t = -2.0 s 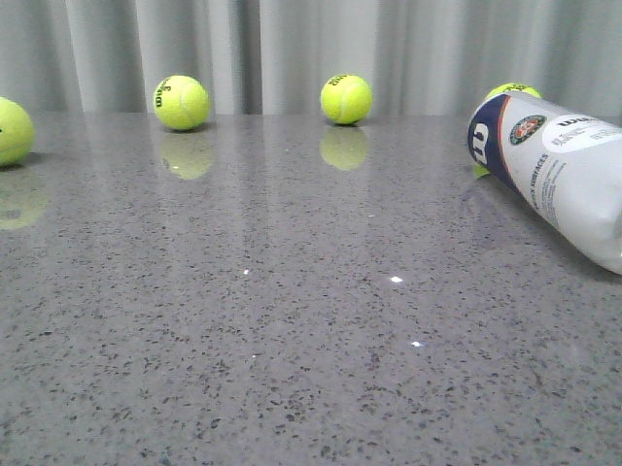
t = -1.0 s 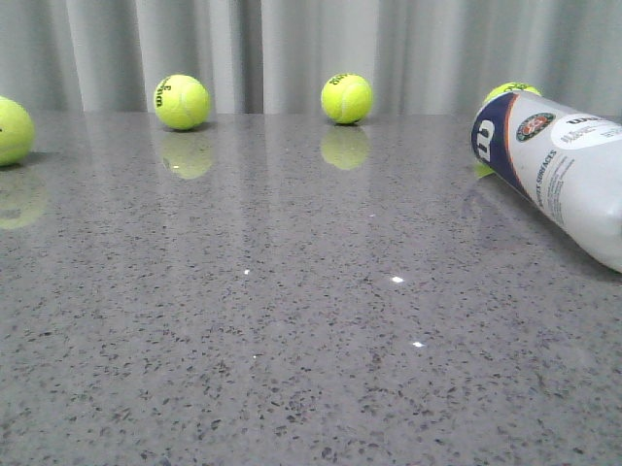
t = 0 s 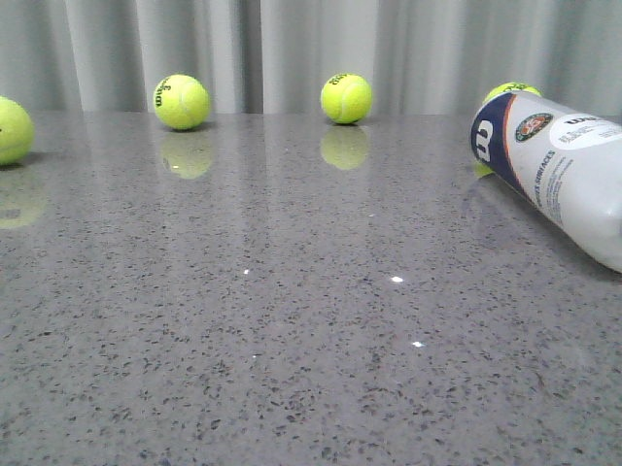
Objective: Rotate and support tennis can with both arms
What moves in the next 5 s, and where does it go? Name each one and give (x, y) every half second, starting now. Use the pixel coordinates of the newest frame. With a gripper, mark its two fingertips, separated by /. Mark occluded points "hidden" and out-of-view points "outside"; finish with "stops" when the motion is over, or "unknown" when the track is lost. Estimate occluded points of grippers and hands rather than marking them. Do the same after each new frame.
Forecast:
white and blue Wilson tennis can: (563, 173) (563, 173) (563, 173) (551, 149) (469, 111) (364, 122) (339, 156) (330, 167) stops
robot's right gripper: outside outside (544, 114)/outside (539, 152)/(617, 168) (428, 55)/(480, 53) (367, 140)/(366, 113) (351, 174)/(345, 145) (345, 172)/(346, 139) (347, 45)/(374, 28) (424, 27)/(424, 27) (615, 17)/(615, 17)

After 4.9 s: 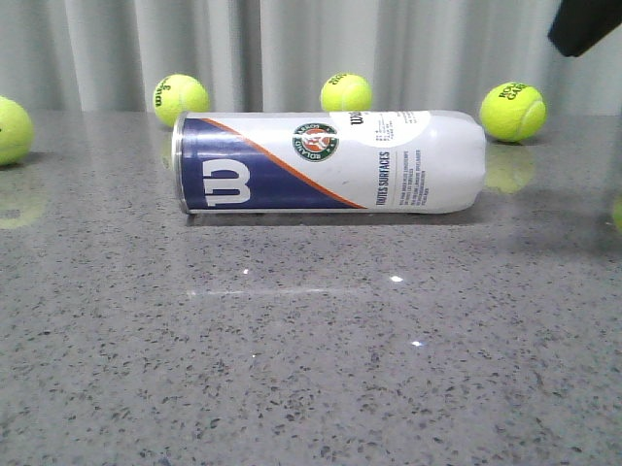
white and blue Wilson tennis can: (328, 162) (328, 165) (328, 164) (327, 161) (327, 163) (328, 163) (328, 163) (328, 162) (336, 155) (332, 100) (278, 42)
robot's left gripper: outside outside outside outside outside outside outside/(14, 50) (132, 143)/(177, 89) (225, 146)/(246, 118) (258, 77)/(260, 72) outside
robot's right gripper: (572, 22)/(572, 22) outside outside outside stops

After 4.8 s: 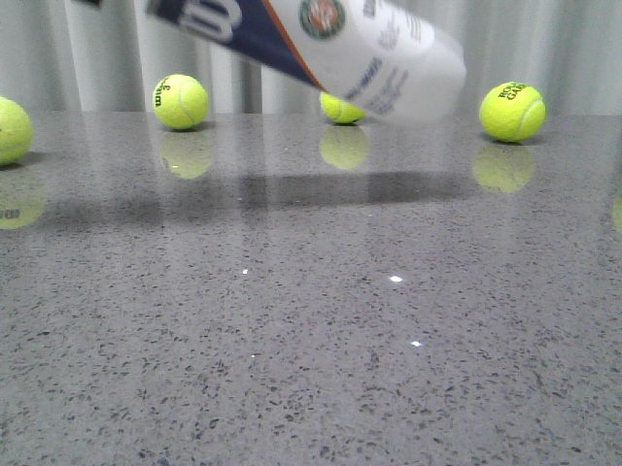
white and blue Wilson tennis can: (307, 37) (234, 50) (174, 61) (169, 65) (172, 68) (211, 70) (236, 73) (241, 75) stops

